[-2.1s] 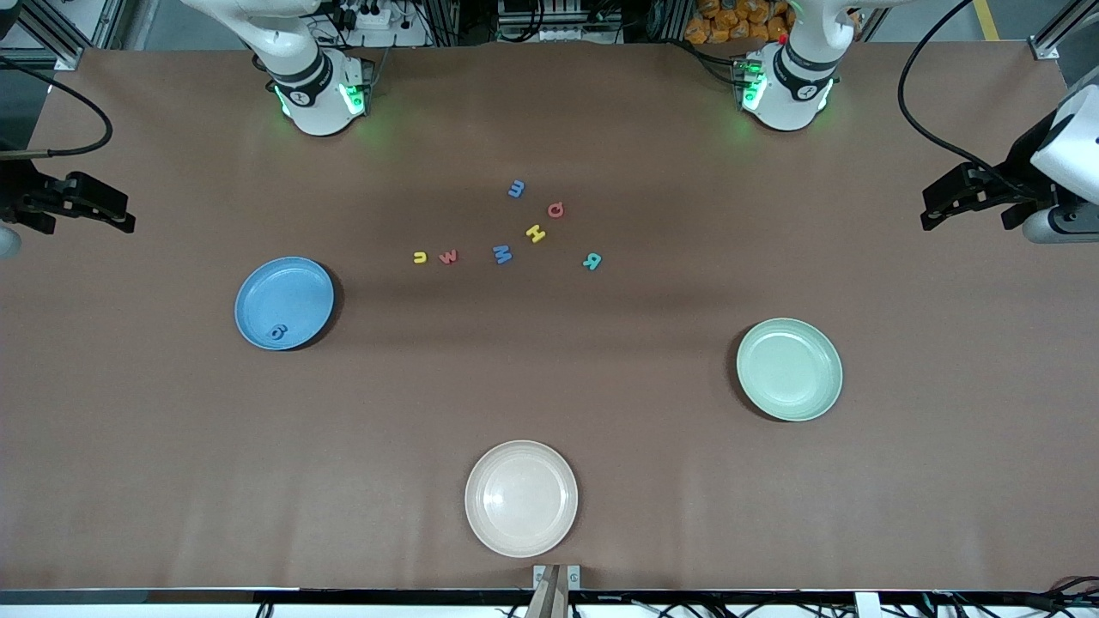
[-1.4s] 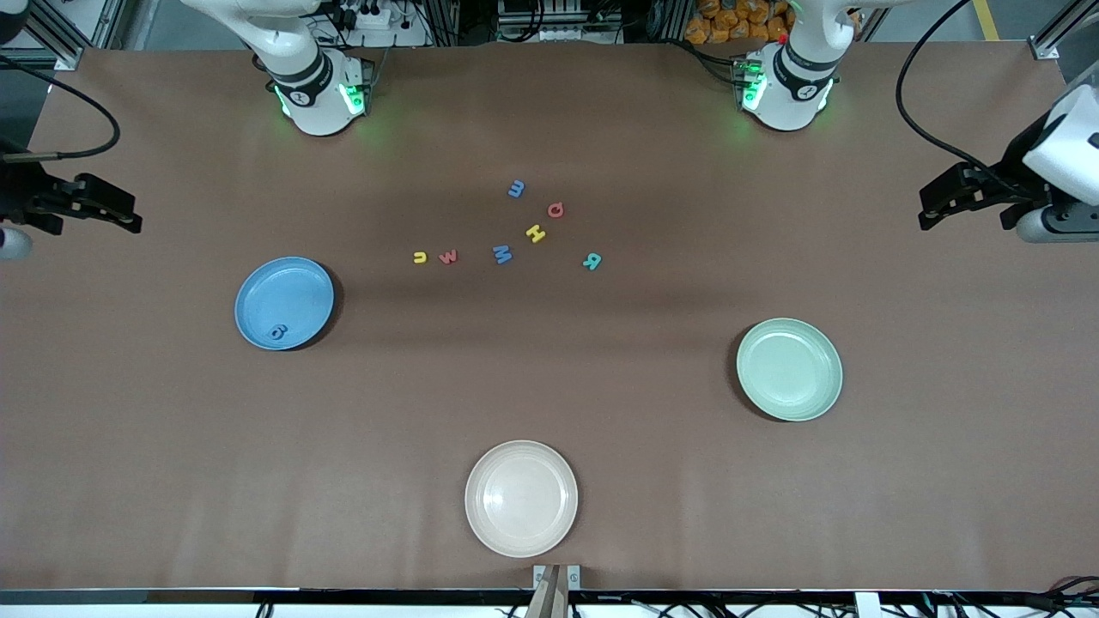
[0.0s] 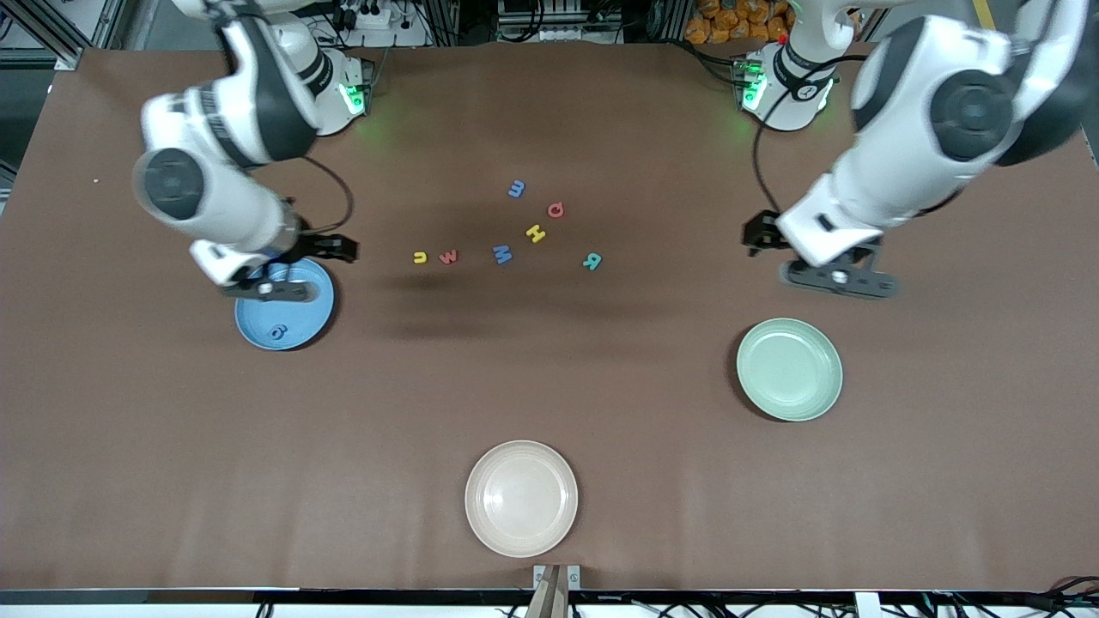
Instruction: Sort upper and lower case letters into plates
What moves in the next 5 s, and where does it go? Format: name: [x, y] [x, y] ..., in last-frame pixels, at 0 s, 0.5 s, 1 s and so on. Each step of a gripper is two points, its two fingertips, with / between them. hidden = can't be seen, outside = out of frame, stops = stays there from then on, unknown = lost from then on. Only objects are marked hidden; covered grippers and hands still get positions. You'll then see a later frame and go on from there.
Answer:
robot's left gripper: [755, 253]/[816, 262] [661, 245]/[714, 254] [619, 247]/[667, 257] [594, 256]/[640, 267] [579, 251]/[622, 262] [573, 253]/[610, 266] stops
robot's right gripper: [295, 255]/[347, 257] [349, 248]/[395, 248] [375, 253]/[418, 251] [387, 260]/[428, 257] [393, 256]/[434, 253] [401, 250]/[441, 248] [401, 253]/[439, 251] [403, 254]/[437, 252] [403, 255]/[435, 253] [407, 259]/[429, 257] [413, 259]/[425, 258]

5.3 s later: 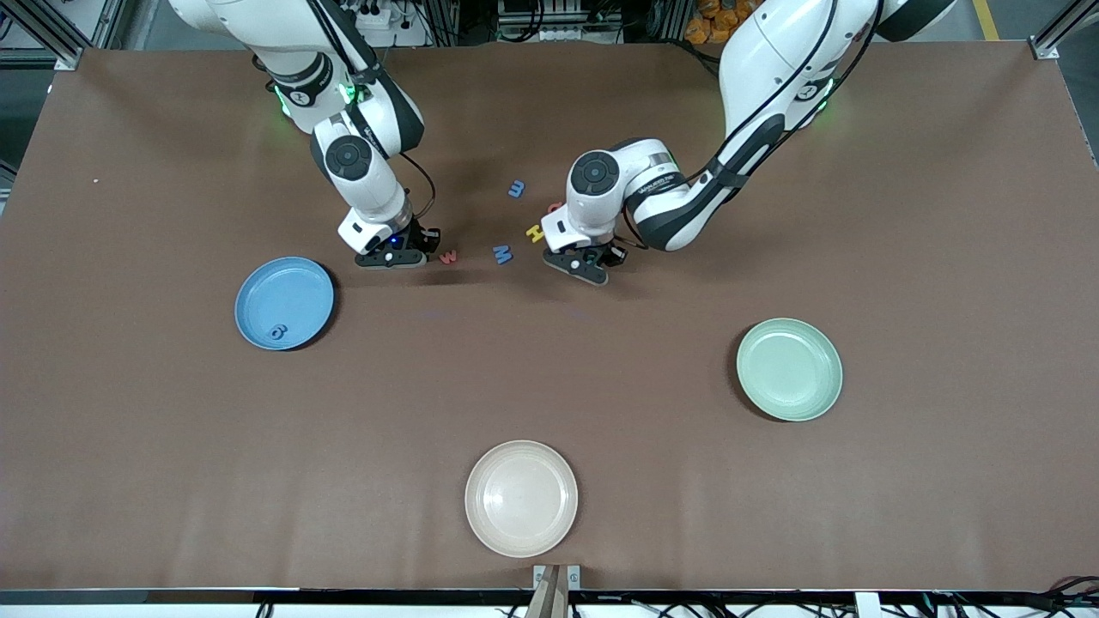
yellow letter u: hidden [385, 273] hidden hidden [309, 304] hidden hidden hidden [309, 304] stops
robot's left gripper: [585, 258]/[598, 263] [605, 281]/[618, 285] [686, 328]/[701, 329] [780, 363]/[796, 363] [775, 360]/[808, 361] [785, 354]/[840, 356] [720, 316]/[774, 311] [696, 310]/[751, 303] [707, 279]/[768, 272] stops
robot's right gripper: [413, 259]/[425, 258] [387, 266]/[400, 266] [340, 277]/[352, 275] [303, 292]/[316, 289] [288, 298]/[322, 291] [284, 288]/[330, 282] [365, 252]/[411, 254] [414, 239]/[457, 238] [413, 245]/[455, 245] [420, 252]/[460, 252] [425, 255]/[463, 254]

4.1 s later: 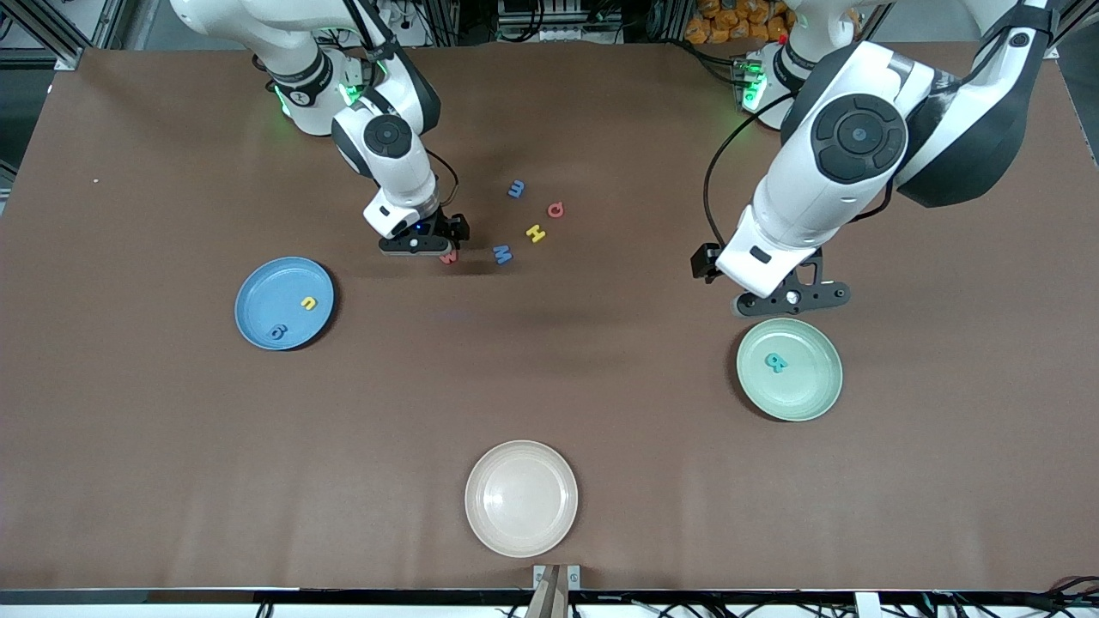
robot's left gripper: [709, 278]/[770, 270] [710, 276]/[771, 268] [710, 275]/[771, 267] [701, 272]/[762, 265] [695, 269]/[756, 262] [681, 262]/[741, 256] [654, 246]/[714, 241] [644, 239]/[704, 235] stops
robot's right gripper: [414, 246]/[456, 246] [421, 254]/[461, 253] [426, 255]/[464, 253] [429, 255]/[464, 254] [436, 256]/[462, 255] stops

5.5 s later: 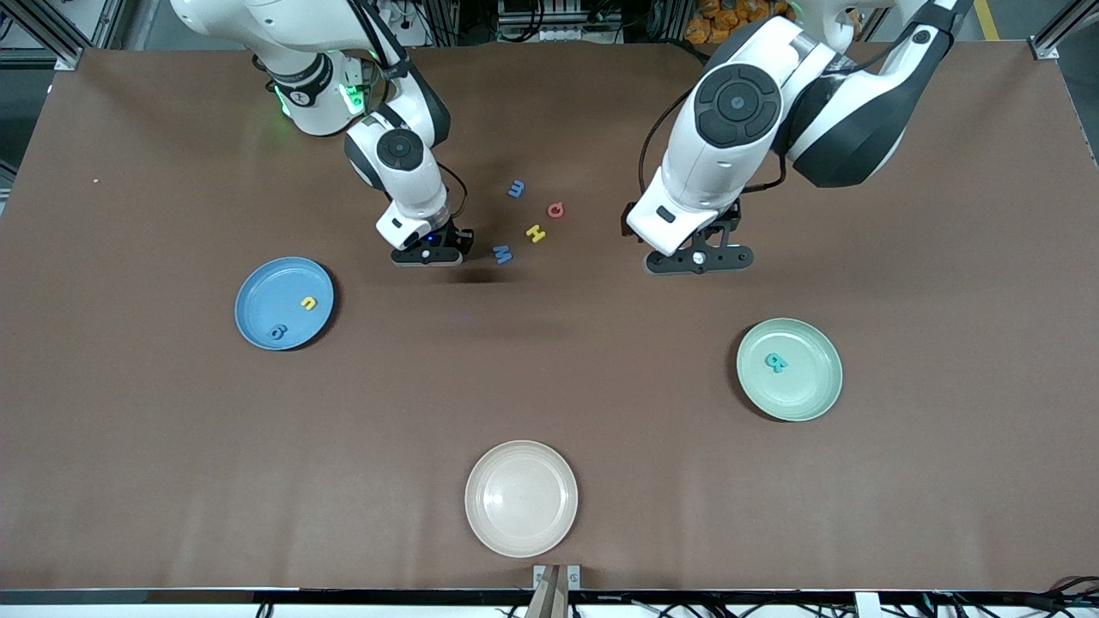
robot's left gripper: [641, 237]/[701, 233] [613, 208]/[671, 206] [557, 189]/[609, 194] [541, 201]/[587, 209] [521, 212]/[562, 227] [519, 213]/[555, 229] [521, 211]/[550, 225] [521, 216]/[548, 231] [522, 221]/[548, 235] stops
robot's right gripper: [439, 261]/[456, 260] [432, 265]/[448, 265] [420, 270]/[438, 271] [380, 281]/[398, 281] [332, 293]/[350, 290] [286, 297]/[304, 291] [265, 294]/[285, 286] [256, 299]/[298, 283] [283, 295]/[327, 287] stops

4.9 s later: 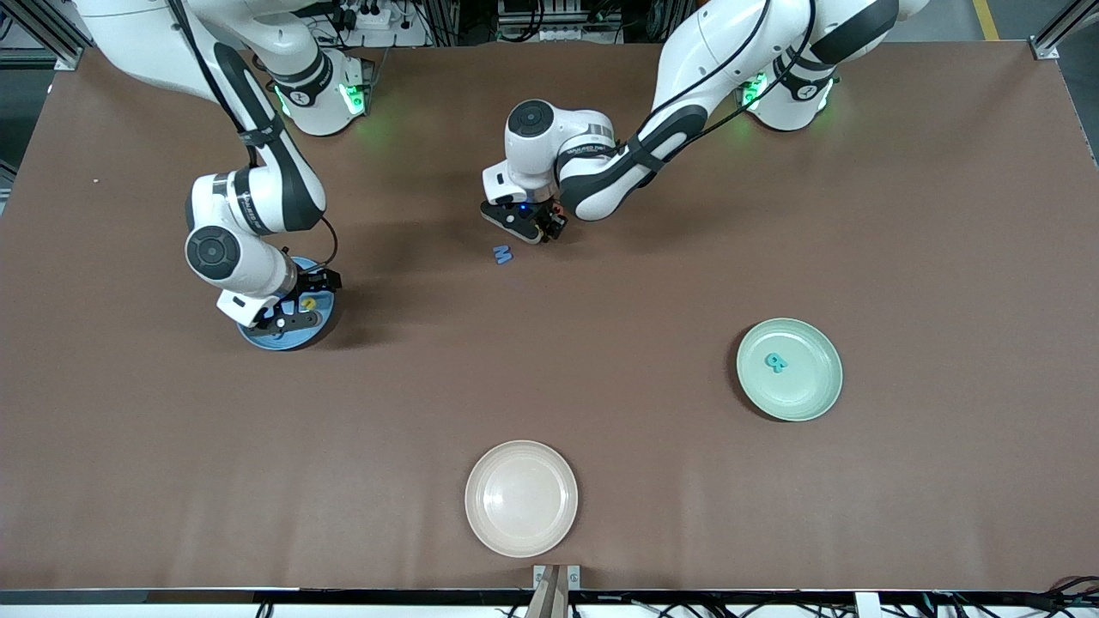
robot's left gripper: [522, 225]/[545, 237] [527, 234]/[539, 241] [549, 268]/[564, 273] [615, 300]/[632, 300] [732, 344]/[750, 343] [806, 361]/[824, 358] [797, 372]/[845, 367] [786, 362]/[841, 359] [772, 358]/[828, 357] [769, 357]/[825, 356] [758, 354]/[814, 354]
robot's right gripper: [287, 296]/[331, 288] [287, 293]/[331, 286] [328, 262]/[374, 260] [397, 213]/[442, 217] [450, 187]/[491, 194] [464, 177]/[504, 184] [476, 178]/[514, 187] [489, 184]/[526, 195] [496, 180]/[528, 188] stops

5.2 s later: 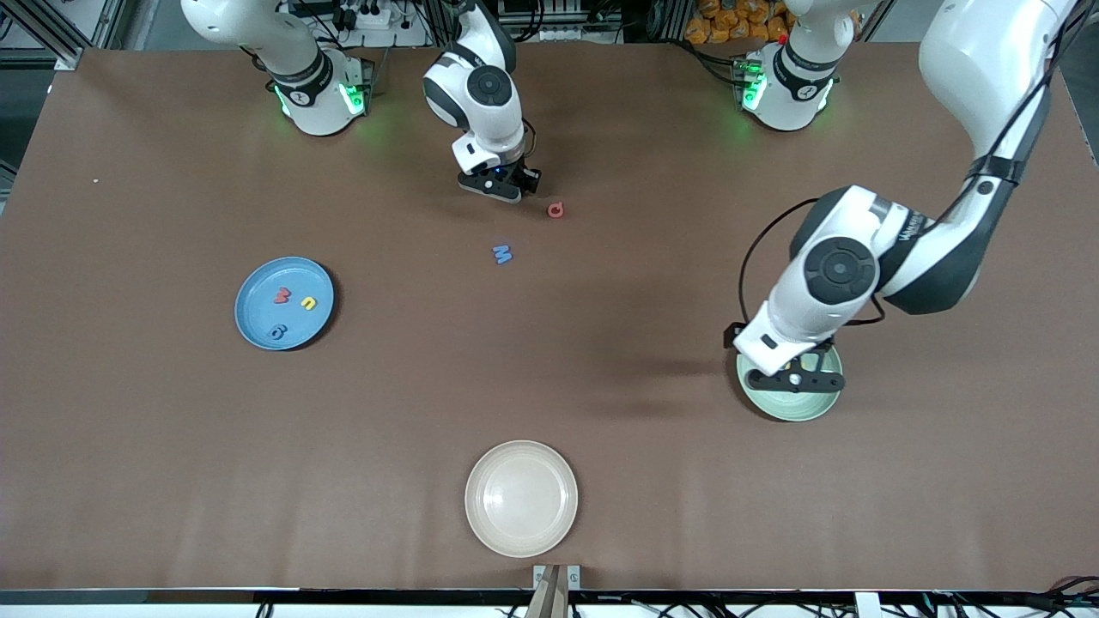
robot's left gripper: [740, 349]/[795, 350] [681, 330]/[734, 326] [626, 289]/[676, 286] [583, 257]/[631, 261] [563, 247]/[608, 254] [529, 205]/[573, 210] [534, 212]/[575, 217] [532, 206]/[572, 209] stops
robot's right gripper: [502, 187]/[522, 193] [504, 189]/[519, 193] [506, 189]/[517, 193] [483, 205]/[494, 208] [430, 234]/[442, 237] [333, 261]/[346, 262] [261, 281]/[275, 282] [271, 279]/[284, 280] [290, 283]/[303, 284] [277, 281]/[313, 283] [273, 282]/[318, 284]

